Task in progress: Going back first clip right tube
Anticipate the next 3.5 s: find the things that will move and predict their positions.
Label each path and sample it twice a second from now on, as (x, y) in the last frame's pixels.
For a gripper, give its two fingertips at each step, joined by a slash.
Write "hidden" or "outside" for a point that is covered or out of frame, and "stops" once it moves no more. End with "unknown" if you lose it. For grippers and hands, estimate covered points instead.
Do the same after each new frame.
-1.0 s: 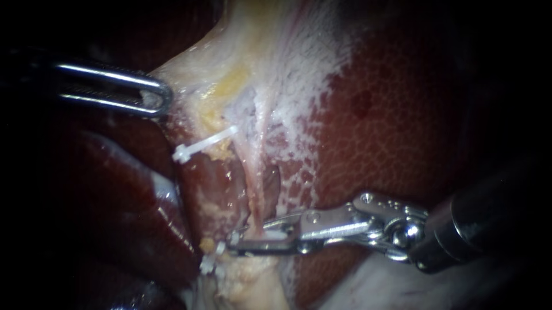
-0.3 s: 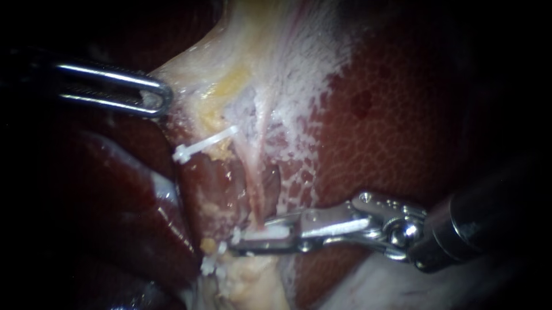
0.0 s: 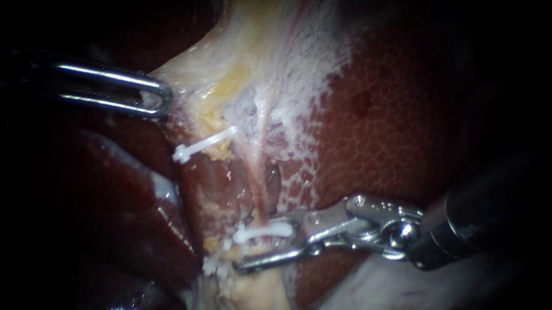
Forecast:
white surgical clip: (263, 232) (260, 230) (261, 230) (262, 230) (263, 230) (270, 229) stops
white surgical clip: (204, 145) (204, 145) (206, 147) (206, 148) (206, 149) (230, 159) (253, 162) (260, 163)
pale gallbladder tissue with tubes: (231, 84) (231, 84) (232, 86) (232, 87) (232, 87) (242, 89) (253, 91) (256, 91)
left gripper: (172, 101)/(168, 105) (172, 102)/(168, 106) (173, 105)/(170, 109) (173, 106)/(170, 110) (173, 107)/(170, 111) (201, 126)/(198, 131) (224, 136)/(220, 141) (231, 139)/(227, 144)
right gripper: (241, 223)/(235, 268) (236, 206)/(236, 257) (261, 204)/(260, 259) (292, 184)/(294, 240) (322, 163)/(328, 222) (330, 157)/(335, 216) stops

